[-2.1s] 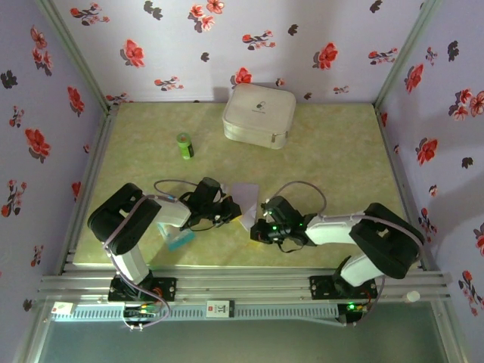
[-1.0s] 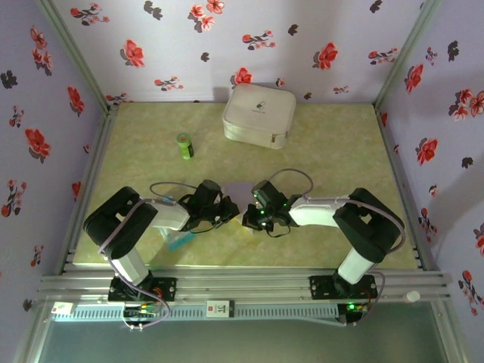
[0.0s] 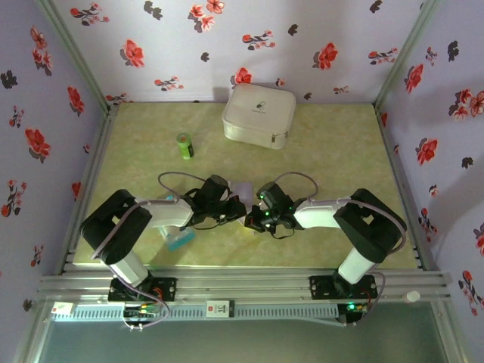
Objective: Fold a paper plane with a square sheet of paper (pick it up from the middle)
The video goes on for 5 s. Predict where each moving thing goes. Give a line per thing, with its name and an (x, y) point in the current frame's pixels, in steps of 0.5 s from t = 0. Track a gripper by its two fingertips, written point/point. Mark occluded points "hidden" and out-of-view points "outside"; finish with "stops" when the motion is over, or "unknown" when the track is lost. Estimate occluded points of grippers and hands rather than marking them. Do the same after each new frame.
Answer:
robot's left gripper: (247, 213)/(247, 213) (242, 214)/(242, 214) (233, 208)/(233, 208) (224, 205)/(224, 205) (232, 204)/(233, 204) (233, 212)/(233, 212) stops
robot's right gripper: (246, 225)/(246, 225) (246, 225)/(246, 225) (246, 224)/(246, 224) (246, 224)/(246, 224) (247, 224)/(247, 224) (247, 224)/(247, 224) (239, 215)/(239, 215) (242, 221)/(243, 221) (237, 219)/(238, 219) (241, 223)/(242, 224) (252, 233)/(253, 234)

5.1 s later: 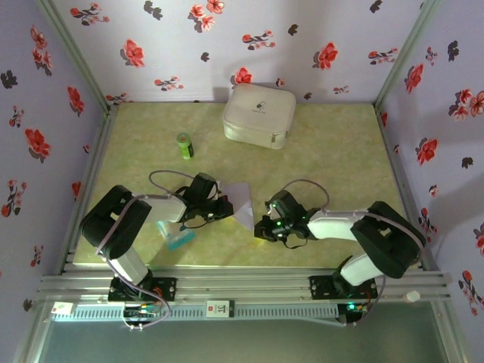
robot's left gripper: (233, 212)/(233, 212) (234, 212)/(234, 212) (234, 208)/(235, 207) (236, 209)/(236, 209) (229, 210)/(229, 210) (219, 206)/(219, 206) (217, 201)/(221, 199) (219, 203)/(225, 200) (223, 205)/(228, 201) (229, 200)/(232, 197) (232, 196)/(232, 196)
robot's right gripper: (255, 234)/(256, 235) (253, 223)/(255, 224) (251, 224)/(252, 224) (251, 224)/(251, 224) (251, 224)/(251, 224) (250, 224)/(251, 224) (258, 208)/(263, 210) (254, 206)/(260, 208) (255, 205)/(261, 208) (262, 207)/(268, 210) (259, 210)/(267, 211)

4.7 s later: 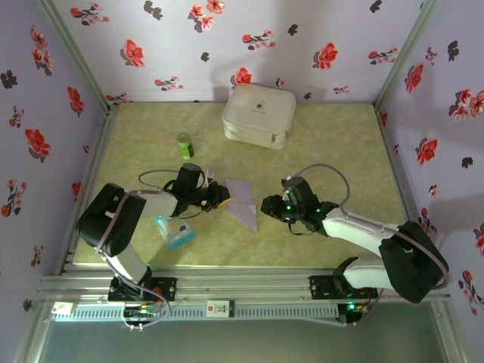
robot's right gripper: (262, 207)/(269, 209) (256, 215)/(264, 213) (251, 225)/(259, 219) (249, 224)/(256, 218) (250, 223)/(256, 219) (251, 222)/(254, 220) stops

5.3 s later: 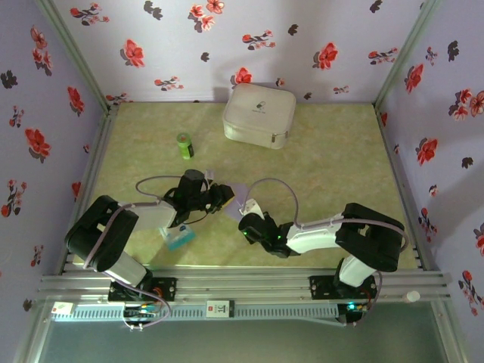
folded lilac paper: (238, 203) (237, 203) (236, 203) (235, 203) (233, 203) (229, 204) (226, 204) stops
robot's left gripper: (233, 197)/(236, 194) (225, 195)/(232, 189) (225, 196)/(231, 191) (226, 195)/(230, 192) (229, 198)/(231, 196) (230, 198)/(232, 197) (229, 201)/(230, 200) (226, 202)/(227, 201) stops
robot's right gripper: (251, 219)/(252, 218) (249, 219)/(250, 218) (247, 218)/(249, 218) (248, 218)/(248, 218) (246, 218)/(246, 218) (240, 217)/(240, 217) (237, 219)/(237, 219) stops

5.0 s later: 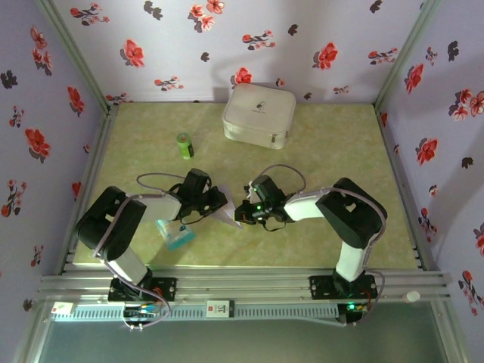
robot's right gripper: (235, 219)/(235, 219) (235, 219)/(235, 219) (235, 219)/(235, 219) (234, 219)/(235, 219) (238, 221)/(239, 222) (238, 222)/(240, 223) (239, 219)/(242, 220) (237, 218)/(238, 219) (237, 221)/(239, 221) (240, 225)/(241, 225) (242, 228)/(243, 229)

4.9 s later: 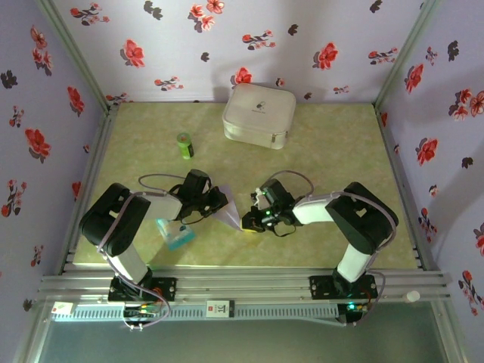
robot's left gripper: (226, 202)/(227, 202) (227, 202)/(227, 202) (227, 202)/(227, 202) (226, 202)/(227, 202) (226, 202)/(227, 202) (226, 202)/(227, 202) (226, 203)/(227, 202) (228, 202)/(229, 201) (229, 209)/(230, 208) (221, 202)/(222, 201) (217, 198)/(217, 197)
robot's right gripper: (242, 228)/(243, 228) (242, 231)/(243, 231) (243, 233)/(244, 233) (249, 231)/(251, 231) (233, 213)/(233, 213) (231, 216)/(231, 217) (232, 221)/(232, 221) stops

